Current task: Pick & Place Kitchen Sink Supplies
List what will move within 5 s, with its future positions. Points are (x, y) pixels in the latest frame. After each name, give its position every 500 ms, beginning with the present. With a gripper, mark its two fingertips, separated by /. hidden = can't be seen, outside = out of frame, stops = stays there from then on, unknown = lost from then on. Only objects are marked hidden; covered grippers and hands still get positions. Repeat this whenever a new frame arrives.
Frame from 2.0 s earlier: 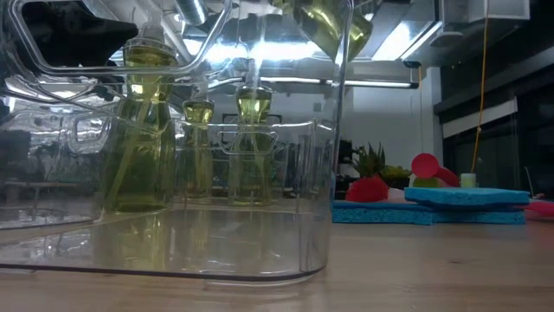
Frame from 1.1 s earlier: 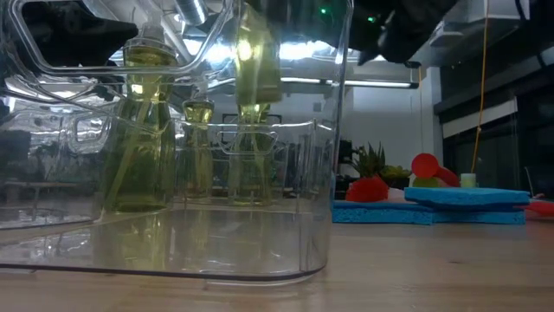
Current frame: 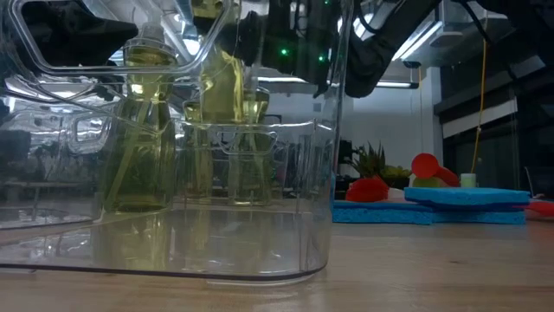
yellow soap pump bottle: (216, 48) (217, 50) (220, 51) (218, 39) (248, 28) (290, 55) (293, 66) (303, 64) (321, 83) (322, 114) (306, 142)
robot's right gripper: (194, 40)/(200, 42) (193, 37)/(200, 38) (197, 28)/(202, 29) (193, 4)/(199, 5) outside (273, 31)/(282, 36) (273, 52)/(283, 57) (269, 42)/(277, 49) (318, 66)/(325, 74) (303, 93)/(312, 96) (287, 125)/(298, 128)

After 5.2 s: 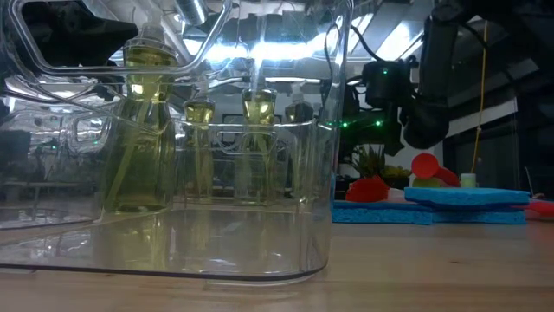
yellow soap pump bottle: (303, 147) (300, 143) (305, 141) (311, 141) (315, 140) stops
robot's right gripper: (289, 128)/(300, 131) (282, 132)/(295, 135) (284, 135)/(303, 136) (290, 131)/(315, 126) (302, 128)/(329, 120) (310, 122)/(337, 111) (305, 112)/(334, 103) (303, 102)/(334, 96) (310, 88)/(348, 79) (305, 55)/(339, 58) (288, 68)/(294, 72)

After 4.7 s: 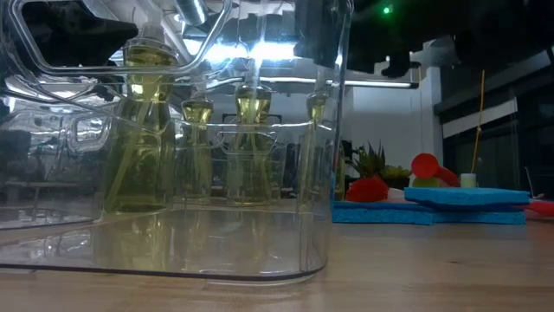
yellow soap pump bottle: (251, 134) (251, 134) (251, 134) (251, 134) (249, 135) (245, 137) (242, 138) stops
yellow soap pump bottle: (196, 140) (196, 140) (196, 140) (196, 140) (194, 140) (191, 141) (187, 142) stops
clear plastic bin: (229, 172) (229, 172) (229, 172) (229, 172) (227, 172) (224, 173) (220, 173) stops
robot's right gripper: (298, 55)/(318, 62) (274, 79)/(278, 82) (252, 113)/(256, 116) (262, 118)/(265, 121) (260, 142)/(263, 144) (264, 144)/(267, 145) (244, 121)/(247, 123) (222, 100)/(226, 103) (281, 85)/(285, 85) (338, 89)/(350, 85) (338, 105)/(369, 92)

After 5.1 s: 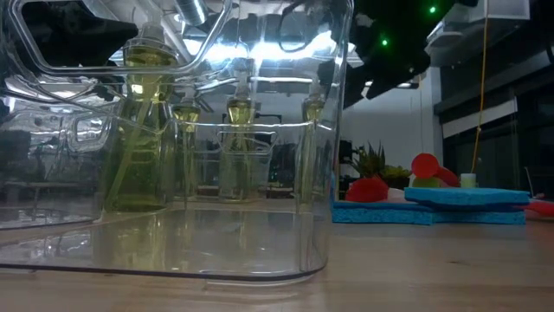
yellow soap pump bottle: (313, 140) (312, 140) (313, 140) (313, 140) (313, 140) (313, 140) (312, 139) (310, 111) (304, 64) (282, 57) (256, 62)
robot's right gripper: (336, 110)/(368, 97) (329, 118)/(363, 107) (323, 83)/(359, 75) (308, 84)/(341, 80) (299, 94)/(330, 95) (303, 94)/(320, 96) (304, 93)/(313, 94) (295, 60)/(303, 62) outside outside outside

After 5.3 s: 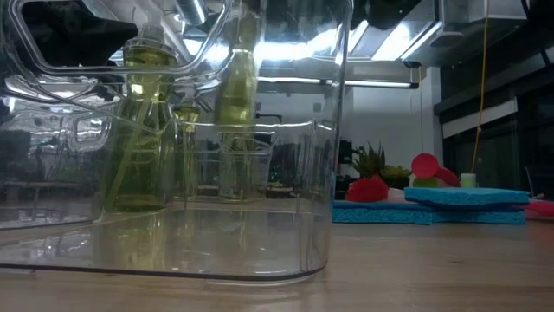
yellow soap pump bottle: (240, 64) (240, 81) (238, 111) (235, 129) (234, 131) stops
robot's right gripper: outside (229, 7)/(235, 13) (224, 52)/(231, 58) (224, 73)/(234, 80) (227, 66)/(242, 76) (219, 59)/(240, 74) (226, 47)/(243, 67) (230, 52)/(243, 72) (219, 92)/(222, 96) (223, 138)/(223, 138) (232, 149)/(232, 150)

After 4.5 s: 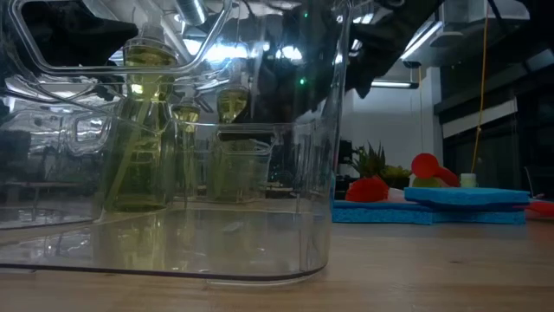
yellow soap pump bottle: (232, 132) (233, 133) (251, 138) (255, 140) stops
robot's left gripper: (133, 29)/(132, 28) (133, 29)/(132, 28) (133, 29)/(132, 28) (133, 29)/(132, 28) (133, 29)/(132, 28) (138, 31)/(138, 30) (124, 12)/(123, 11) (116, 16)/(112, 14) (140, 27)/(125, 16) (163, 45)/(142, 27) (178, 43)/(158, 25)
robot's right gripper: (223, 138)/(223, 138) (232, 149)/(232, 150) (268, 156)/(269, 156) (290, 127)/(290, 127) (317, 66)/(317, 67) (318, 50)/(318, 50) (317, 50)/(317, 51) (317, 50)/(317, 51) (317, 51)/(317, 52) (317, 53)/(317, 53) (317, 58)/(317, 58)

